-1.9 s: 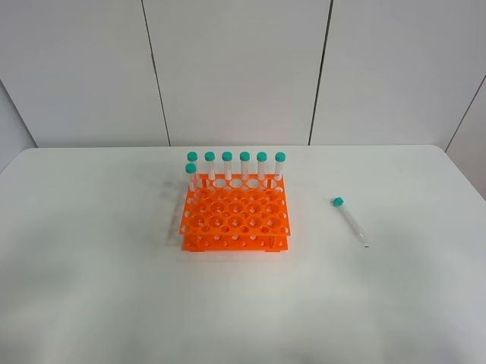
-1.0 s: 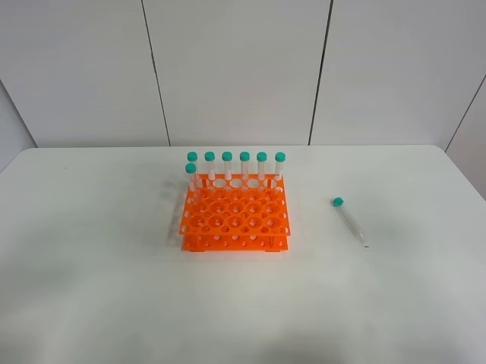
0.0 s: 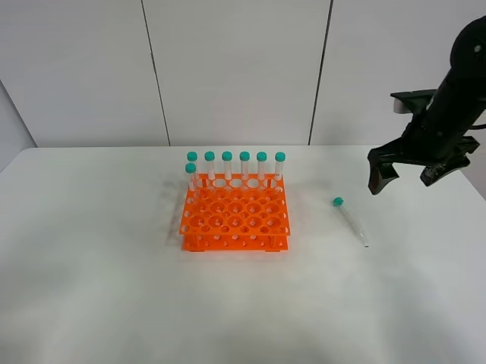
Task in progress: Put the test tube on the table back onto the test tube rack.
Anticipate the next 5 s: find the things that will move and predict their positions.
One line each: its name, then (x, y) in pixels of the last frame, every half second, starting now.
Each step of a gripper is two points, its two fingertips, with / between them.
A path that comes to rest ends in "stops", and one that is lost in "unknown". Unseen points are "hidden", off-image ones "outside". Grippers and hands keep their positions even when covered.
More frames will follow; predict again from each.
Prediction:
clear test tube with green cap: (350, 220) (350, 220) (350, 220) (350, 220) (350, 220) (350, 220) (350, 220) (350, 220) (350, 220) (364, 189) (400, 189)
right gripper: (374, 194)/(427, 185) (368, 197)/(418, 188) (356, 208)/(404, 201) (344, 220)/(389, 214) (342, 227)/(387, 221) (341, 228)/(385, 222) (335, 219)/(378, 212) (336, 232)/(378, 223) (352, 231)/(363, 228) (363, 204)/(375, 201) (397, 207)/(410, 202)

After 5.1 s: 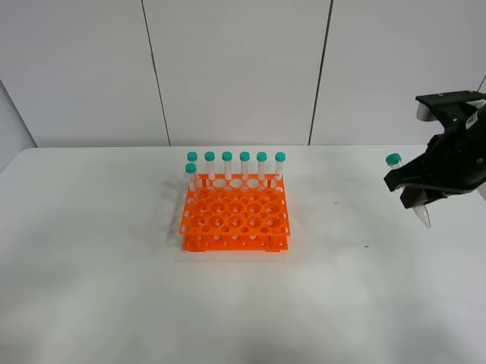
clear test tube with green cap: (409, 189) (366, 191) (324, 193) (281, 196) (278, 192) (277, 188) stops
left gripper: outside outside outside outside outside (143, 83)/(130, 111) (189, 101)/(172, 125) (258, 128)/(231, 144) (294, 150)/(262, 160) (296, 142)/(265, 154) (293, 143)/(268, 152)
right gripper: (406, 208)/(418, 203) (364, 211)/(375, 204) (323, 214)/(332, 205) (281, 217)/(289, 205) (278, 213)/(286, 201) (276, 208)/(285, 197) (274, 206)/(284, 195) (273, 208)/(283, 196) (272, 211)/(283, 199) (275, 208)/(285, 196) (275, 208)/(285, 196)

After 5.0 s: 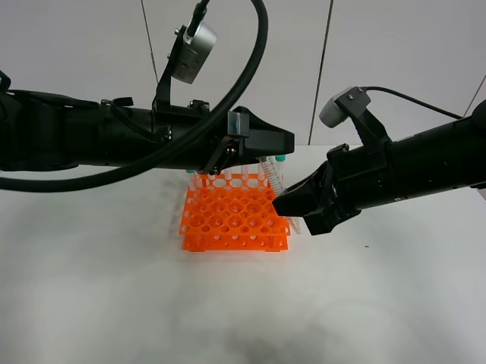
left gripper: (293, 143)/(267, 152) (287, 144)/(273, 150) (283, 146)/(274, 150) stops
right gripper: (275, 208)/(285, 196) (273, 206)/(283, 195) (272, 205)/(283, 194) (262, 207)/(287, 180) (296, 198)/(332, 167) (359, 180)/(398, 161) (417, 186)/(477, 175) (444, 249)/(483, 242) (459, 282)/(484, 277) outside outside

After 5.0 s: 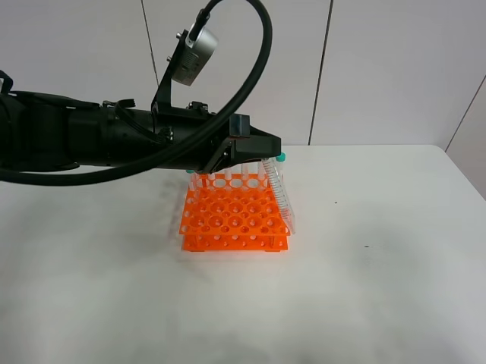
clear test tube with green cap: (278, 187) (250, 174) (217, 160) (192, 149) (205, 157) (218, 162) (211, 168) (208, 168) (207, 170) (208, 174) (209, 174)
left gripper: (279, 146)/(273, 149) (249, 137)/(248, 135) (213, 127)/(218, 118) (191, 122)/(198, 107) (222, 141)/(215, 121) (236, 148)/(225, 130) (229, 155)/(218, 138) (225, 154)/(213, 139) (224, 157)/(212, 143) (225, 162)/(213, 147) (225, 164)/(213, 147)

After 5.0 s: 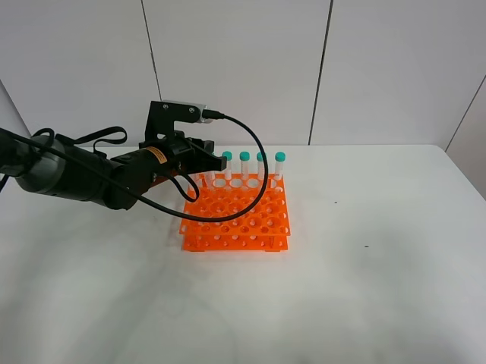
clear test tube with green cap: (209, 174) (209, 174) (209, 174) (210, 182) (211, 185) (212, 187) (211, 188) stops
left gripper: (225, 164)/(213, 147) (225, 164)/(213, 147) (225, 164)/(213, 147) (227, 174)/(215, 157) (229, 178)/(218, 162) (230, 180)/(219, 164) (229, 182)/(217, 166) (228, 183)/(216, 168) (225, 161)/(215, 146) (221, 131)/(213, 117) (206, 127)/(203, 111)

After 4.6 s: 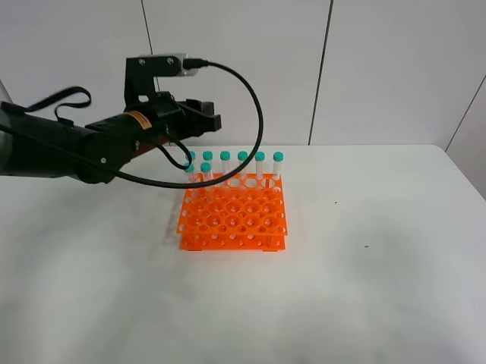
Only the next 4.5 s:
left gripper: (219, 123)/(213, 108) (201, 128)/(200, 112) (164, 139)/(174, 126) (78, 166)/(116, 169) (35, 195)/(76, 195) (0, 254)/(35, 253) outside outside outside outside

